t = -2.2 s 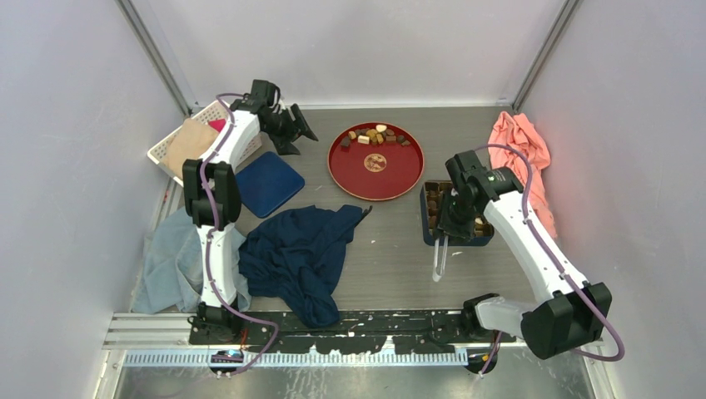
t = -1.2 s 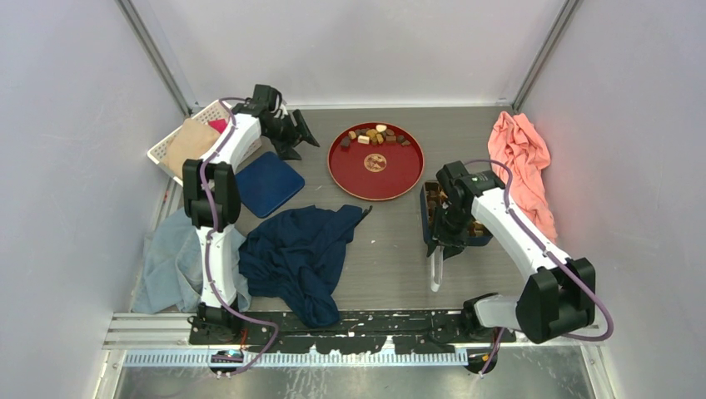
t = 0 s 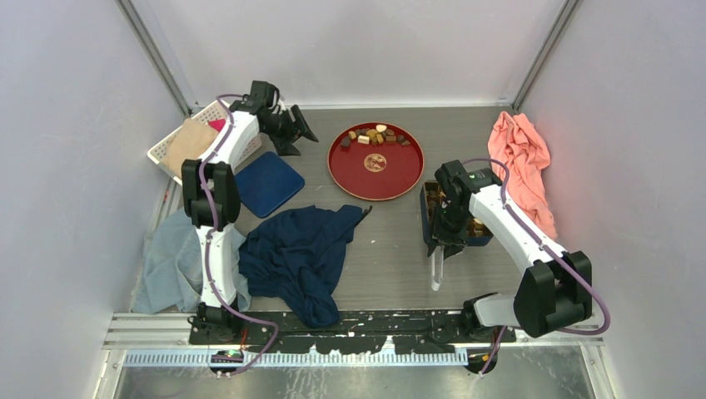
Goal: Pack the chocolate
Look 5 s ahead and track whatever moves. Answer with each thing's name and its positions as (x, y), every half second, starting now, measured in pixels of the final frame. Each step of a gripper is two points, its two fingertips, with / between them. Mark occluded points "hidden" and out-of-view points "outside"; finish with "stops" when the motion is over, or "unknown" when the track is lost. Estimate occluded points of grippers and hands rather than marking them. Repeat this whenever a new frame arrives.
round red tray: (375, 161) (375, 161) (375, 161) (375, 161) (375, 162) (374, 167) (373, 175) stops
metal tongs: (438, 252) (439, 252) (418, 210) (401, 177) (401, 174) (402, 174) (400, 177) (393, 183) stops
caramel chocolate piece: (379, 139) (379, 139) (379, 139) (379, 139) (379, 139) (378, 144) (378, 153) (378, 153) (378, 153) hidden (378, 153)
robot's left gripper: (301, 153)/(317, 140) (301, 153)/(317, 140) (308, 147)/(323, 134) (313, 155)/(329, 147) (323, 170)/(331, 167) (328, 177)/(329, 177) (323, 184)/(330, 182) (314, 184)/(333, 179) stops
robot's right gripper: (430, 254)/(441, 257) (429, 254)/(444, 258) (419, 206)/(427, 208) (395, 175)/(402, 176) (396, 175)/(404, 176) (396, 177)/(404, 178) (394, 181)/(403, 182) (387, 187)/(400, 188) (383, 180)/(397, 181) (381, 176)/(394, 178) (384, 185)/(396, 186)

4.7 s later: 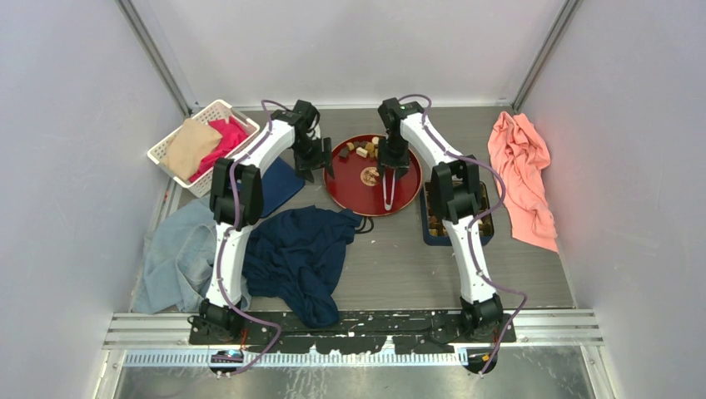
metal tongs: (388, 177) (392, 181) (424, 219) (443, 251) (443, 252) (445, 260) (445, 262) (443, 255) (443, 255) (441, 253) (424, 205)
robot's left gripper: (315, 181)/(333, 177) (315, 180)/(334, 176) (316, 179)/(334, 175) (313, 176)/(332, 171) (307, 182)/(325, 174) (306, 183)/(324, 173) (306, 182)/(324, 172) (307, 176)/(325, 166) stops
robot's right gripper: (382, 180)/(394, 181) (384, 183)/(398, 183) (416, 210)/(431, 212) (437, 245)/(452, 251) (438, 248)/(453, 253) (438, 258)/(453, 264) (439, 261)/(454, 266) (436, 254)/(451, 259) (434, 255)/(451, 260) (436, 254)/(449, 258) (420, 202)/(431, 205)

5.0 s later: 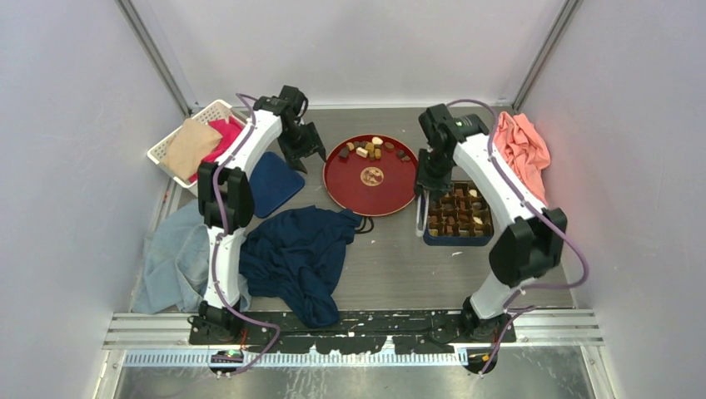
metal tongs: (422, 202) (399, 181) (391, 180) (384, 180) (379, 180) (377, 177) (385, 178) (411, 193) (440, 236) (449, 261) (452, 256)
robot's left gripper: (308, 172)/(325, 162) (306, 170)/(324, 161) (298, 179)/(316, 170) (296, 176)/(314, 166) stops
robot's right gripper: (418, 198)/(428, 200) (395, 182)/(404, 183) (387, 182)/(398, 184) (375, 187)/(387, 188) (370, 181)/(382, 182) (370, 180)/(381, 181) (374, 180)/(386, 181) (403, 190)/(416, 192) (433, 231)/(447, 236) (440, 258)/(453, 265) (444, 256)/(457, 264)

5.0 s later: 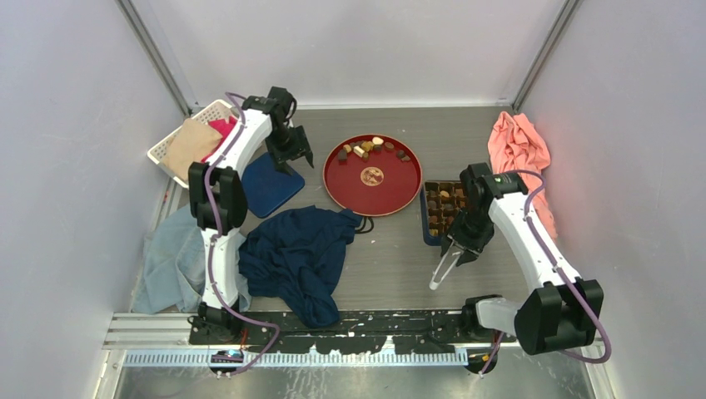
metal tongs: (452, 256) (451, 255) (450, 254) (449, 242) (432, 187) (383, 168) (368, 175) (370, 176) (371, 179) (372, 177) (384, 181)
robot's left gripper: (293, 175)/(312, 166) (292, 179)/(311, 172) (291, 179)/(310, 171) (291, 178)/(310, 171) (291, 179)/(309, 172) (278, 177)/(298, 170) stops
robot's right gripper: (444, 255)/(457, 263) (443, 245)/(455, 253) (444, 251)/(456, 259) (445, 251)/(458, 259) (430, 182)/(438, 186) (377, 168)/(386, 169) (361, 181)/(373, 182) (364, 181)/(376, 181) (365, 184)/(375, 184) (367, 183)/(376, 183) (372, 172)/(382, 172)

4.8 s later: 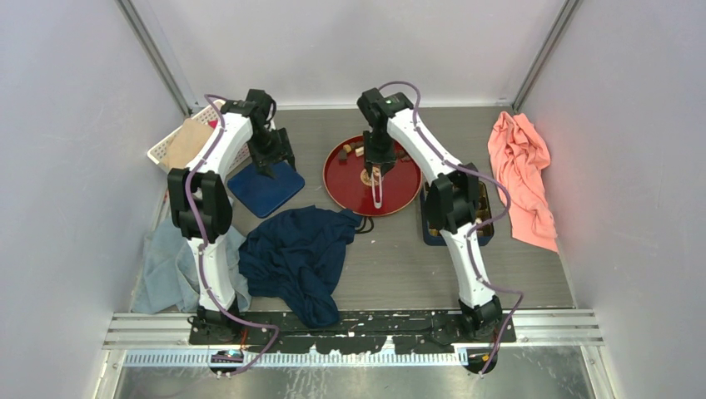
metal tongs: (376, 175) (400, 194) (454, 247) (460, 254) (460, 256) (462, 258) (462, 259) (462, 256) (450, 234) (425, 234) (406, 258)
robot's right gripper: (370, 175)/(380, 175) (394, 190)/(405, 191) (450, 242)/(461, 248) (455, 252)/(465, 259) (455, 254)/(464, 260) (457, 256)/(467, 262) (458, 257)/(467, 264) (457, 256)/(468, 264) (461, 219)/(470, 226) (409, 230)/(418, 232) (403, 259)/(411, 258)

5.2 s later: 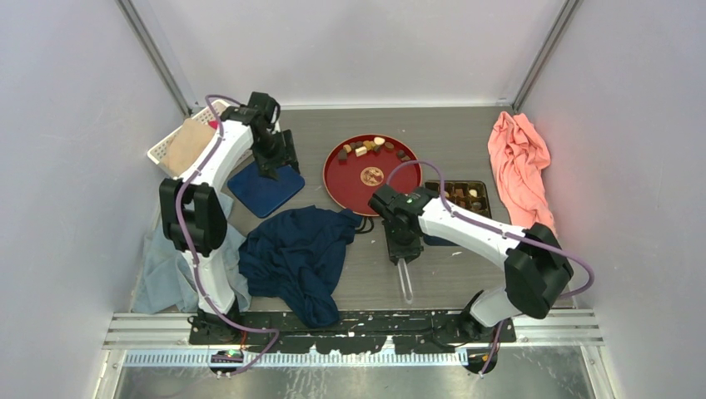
round red tray: (373, 175) (373, 175) (373, 175) (373, 175) (373, 175) (379, 169) (391, 159) stops
blue box lid: (266, 184) (266, 184) (266, 184) (266, 184) (266, 184) (266, 184) (266, 184) (275, 178) (288, 169) stops
robot's left gripper: (279, 179)/(298, 172) (274, 177)/(294, 170) (250, 176)/(272, 167) (239, 205)/(258, 194) (244, 210)/(262, 198) (242, 209)/(258, 196) (238, 208)/(254, 194) (263, 194)/(278, 182) (249, 184)/(265, 171) (252, 172)/(266, 159) (273, 165)/(285, 151)
robot's right gripper: (397, 262)/(405, 261) (383, 262)/(402, 258) (379, 243)/(402, 238) (347, 171)/(369, 170) (341, 193)/(351, 192) (319, 203)/(327, 201) (333, 181)/(344, 181) (315, 165)/(329, 169) (317, 152)/(333, 158) (310, 144)/(327, 152) (303, 151)/(317, 159)

